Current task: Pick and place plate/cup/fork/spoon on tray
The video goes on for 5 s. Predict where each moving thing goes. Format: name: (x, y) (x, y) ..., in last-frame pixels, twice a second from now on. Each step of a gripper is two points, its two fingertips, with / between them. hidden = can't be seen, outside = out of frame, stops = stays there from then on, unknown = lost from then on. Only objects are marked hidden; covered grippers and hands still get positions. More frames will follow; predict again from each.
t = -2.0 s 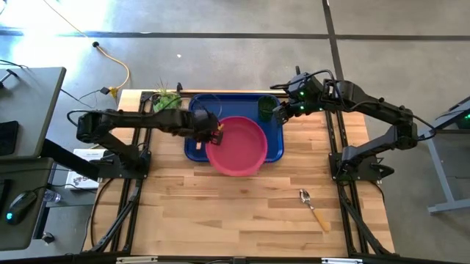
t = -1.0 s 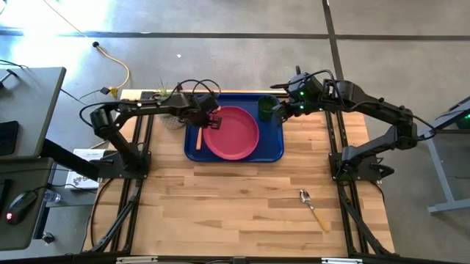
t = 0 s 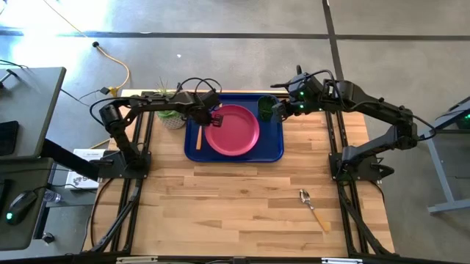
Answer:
robot's left gripper: (207, 123)/(207, 123) (207, 122)/(207, 123) (207, 122)/(207, 122) (207, 123)/(208, 123) (207, 122)/(209, 123) (208, 123)/(210, 124) (209, 118)/(211, 119) (207, 108)/(209, 110) stops
robot's right gripper: (276, 109)/(279, 107) (275, 109)/(279, 107) (275, 109)/(279, 107) (275, 109)/(279, 107) (275, 109)/(279, 107) (276, 108)/(279, 107) (278, 100)/(282, 99) (282, 84)/(286, 83) (277, 68)/(283, 66) (273, 86)/(278, 84) (272, 97)/(278, 95)

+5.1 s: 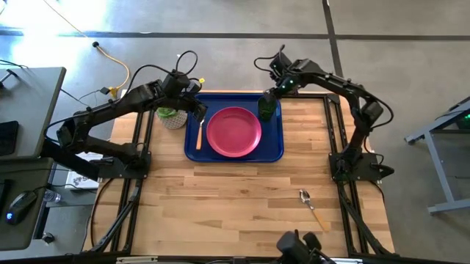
robot's left gripper: (205, 105)/(207, 107) (205, 105)/(207, 106) (205, 105)/(207, 106) (205, 105)/(207, 106) (205, 105)/(207, 106) (205, 105)/(207, 106) (205, 105)/(207, 106) (205, 105)/(207, 106) (202, 110)/(203, 111) (205, 126)/(207, 128) (207, 140)/(209, 141)
robot's right gripper: (272, 99)/(278, 97) (274, 99)/(279, 97) (272, 102)/(278, 100) (274, 102)/(277, 101) (276, 101)/(276, 101) (278, 98)/(279, 98) (276, 99)/(279, 97) (276, 96)/(280, 94) (279, 86)/(283, 85) (280, 81)/(284, 79) (277, 83)/(281, 82)

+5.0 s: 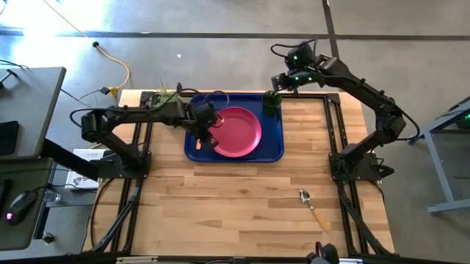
robot's left gripper: (207, 140)/(209, 141) (208, 147)/(209, 149) (208, 152)/(209, 154) (211, 149)/(213, 150) (214, 144)/(216, 146) (211, 145)/(212, 147) (203, 143)/(204, 145) (201, 136)/(202, 138) stops
robot's right gripper: (277, 83)/(281, 82) (273, 87)/(278, 86) (273, 88)/(277, 87) (273, 88)/(277, 87) (273, 88)/(277, 87) (272, 89)/(276, 88) (264, 107)/(267, 106) (266, 145)/(270, 143) (284, 180)/(288, 177) (302, 199)/(308, 196) (313, 208)/(321, 204)

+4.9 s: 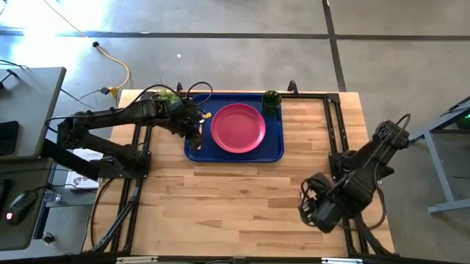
spoon with wooden handle: (314, 210) (314, 210) (314, 210) (314, 210) (314, 210) (314, 210) (313, 210) (310, 208) (300, 201) (278, 186) (259, 175)
robot's right gripper: (312, 206)/(320, 202) (313, 215)/(321, 210) (315, 209)/(323, 204) (317, 203)/(324, 199) (313, 214)/(319, 210) (314, 214)/(320, 211) (315, 214)/(319, 212) (314, 212)/(314, 212) (294, 210)/(295, 210) (271, 191)/(271, 191) (259, 177)/(259, 177)

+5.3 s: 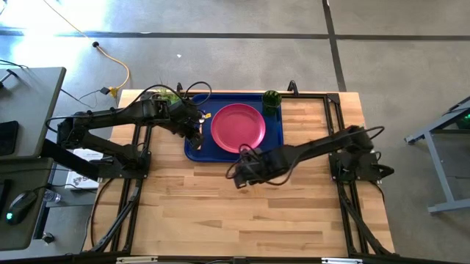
spoon with wooden handle: (249, 168) (246, 187) (247, 197) (248, 200) (248, 201) (244, 202) stops
robot's right gripper: (251, 177)/(252, 177) (243, 195)/(244, 195) (246, 202)/(247, 202) (246, 204)/(247, 203) (245, 203)/(248, 203) (243, 206)/(246, 206) (241, 207)/(245, 207) (239, 203)/(246, 202) (244, 188)/(250, 186) (252, 164)/(258, 161) (268, 142)/(274, 138)

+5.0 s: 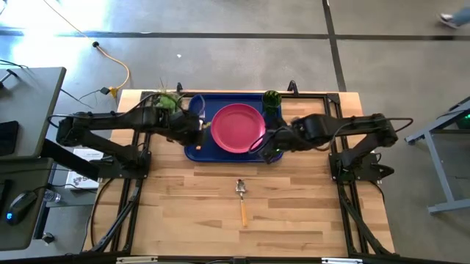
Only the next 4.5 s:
robot's left gripper: (199, 142)/(202, 143) (222, 151)/(224, 151) (236, 157)/(237, 157) (244, 153)/(245, 154) (246, 167)/(248, 168) (246, 188)/(246, 188) (249, 192)/(249, 192) (249, 188)/(249, 188) (243, 188)/(246, 188) (241, 194)/(245, 195)
robot's right gripper: (268, 142)/(274, 138) (276, 137)/(281, 131) (289, 126)/(293, 120) (298, 122)/(302, 115) (298, 122)/(303, 116) (298, 122)/(303, 116) (298, 123)/(303, 118) stops

